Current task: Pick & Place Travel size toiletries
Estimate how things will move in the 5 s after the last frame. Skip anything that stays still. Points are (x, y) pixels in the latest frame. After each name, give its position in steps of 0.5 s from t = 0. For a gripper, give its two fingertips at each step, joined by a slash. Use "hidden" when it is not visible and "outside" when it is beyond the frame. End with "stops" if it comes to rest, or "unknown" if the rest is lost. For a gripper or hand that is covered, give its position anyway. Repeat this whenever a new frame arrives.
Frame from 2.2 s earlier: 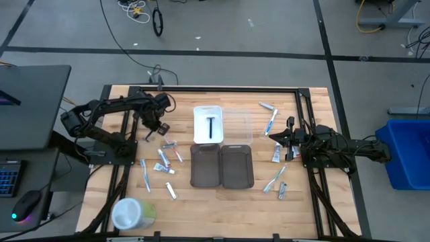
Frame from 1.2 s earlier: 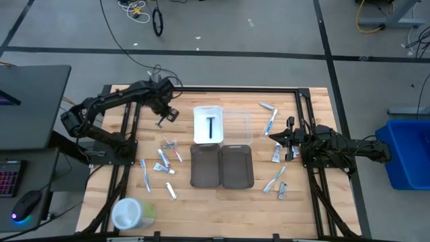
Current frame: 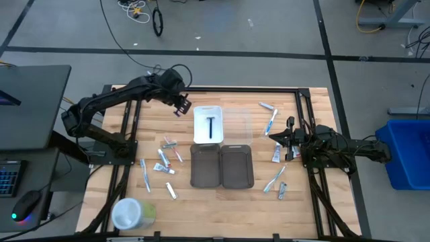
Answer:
dark disposable razor: (181, 105) (195, 108) (199, 109) (201, 117) (203, 121) (209, 127) (213, 131) stops
robot's left gripper: (183, 101)/(185, 102) (198, 104)/(199, 105) (200, 105)/(201, 106) (203, 116)/(204, 116) (204, 117)/(206, 118) (204, 117)/(206, 118) (203, 117)/(207, 119) (203, 114)/(206, 116) (203, 113)/(204, 113) (202, 113)/(203, 113) (194, 112)/(194, 112)

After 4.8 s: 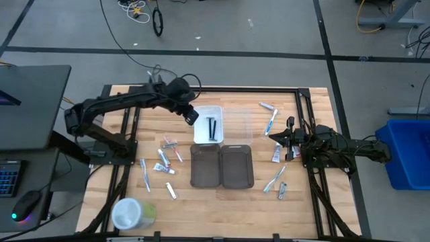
robot's left gripper: (195, 113)/(196, 113) (192, 117)/(193, 117) (182, 133)/(182, 133) (176, 137)/(176, 138) (175, 136)/(176, 140) (173, 134)/(175, 143) (169, 139)/(171, 148) (173, 139)/(175, 147) (174, 138)/(176, 148) (175, 140)/(177, 150) (174, 142)/(175, 149)

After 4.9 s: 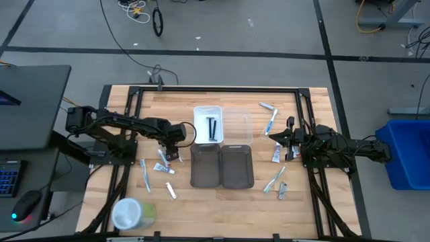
silver nail clipper: (169, 145) (169, 145) (169, 146) (169, 146) (169, 145) (169, 145) (168, 143) (169, 140) (173, 136) (173, 136) hidden
robot's left gripper: (173, 142)/(175, 150) (174, 144)/(175, 148) (174, 145)/(175, 147) (175, 145)/(175, 147) (174, 145)/(174, 147) (174, 146)/(174, 146) (173, 144)/(173, 144) (176, 142)/(176, 142) (183, 137)/(183, 137) (187, 138)/(187, 138) (195, 142)/(195, 142)

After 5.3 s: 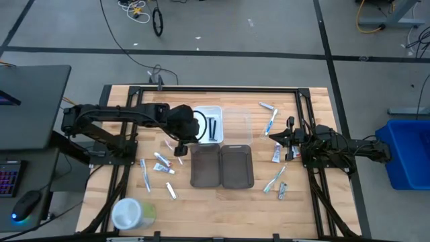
robot's left gripper: (198, 143)/(198, 143) (208, 144)/(208, 145) (209, 149)/(209, 149) (209, 153)/(209, 153) (209, 153)/(209, 153) (208, 155)/(208, 155) (208, 154)/(208, 157) (209, 153)/(208, 157) (209, 154)/(209, 156) (208, 152)/(208, 152) (200, 145)/(200, 145)

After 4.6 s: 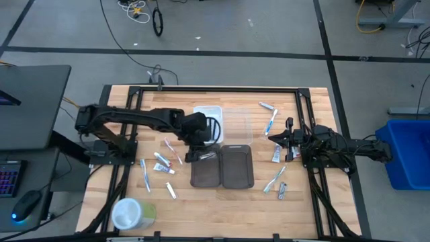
robot's left gripper: (206, 150)/(206, 150) (199, 144)/(199, 145) (190, 147)/(190, 147) (178, 149)/(178, 149) (176, 149)/(176, 150) (172, 150)/(172, 152) (172, 147)/(170, 152) (173, 146)/(170, 152) stops

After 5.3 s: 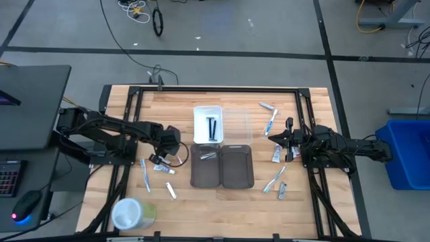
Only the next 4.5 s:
pink wrapped toothbrush: (173, 152) (174, 151) (173, 151) (173, 151) (173, 151) (173, 151) (172, 150) (170, 149) (175, 146) (181, 142)
robot's left gripper: (172, 146)/(169, 152) (173, 147)/(169, 152) (172, 147)/(169, 153) (171, 149)/(170, 151) (171, 149)/(170, 151) (170, 149)/(170, 150) (169, 149)/(169, 150) (168, 148)/(167, 149) (171, 145)/(170, 146) (178, 140)/(178, 142)

